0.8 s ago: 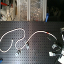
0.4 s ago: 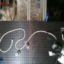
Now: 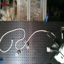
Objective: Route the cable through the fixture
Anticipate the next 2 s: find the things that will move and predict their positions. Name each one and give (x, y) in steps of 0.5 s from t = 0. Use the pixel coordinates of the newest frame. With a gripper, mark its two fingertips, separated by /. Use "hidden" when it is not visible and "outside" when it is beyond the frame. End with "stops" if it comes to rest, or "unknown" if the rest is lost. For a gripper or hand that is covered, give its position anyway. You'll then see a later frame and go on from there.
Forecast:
robot's right gripper: (56, 45)/(57, 45) (55, 44)/(55, 44) (54, 43)/(55, 43) (53, 42)/(53, 41) (52, 41)/(53, 41)

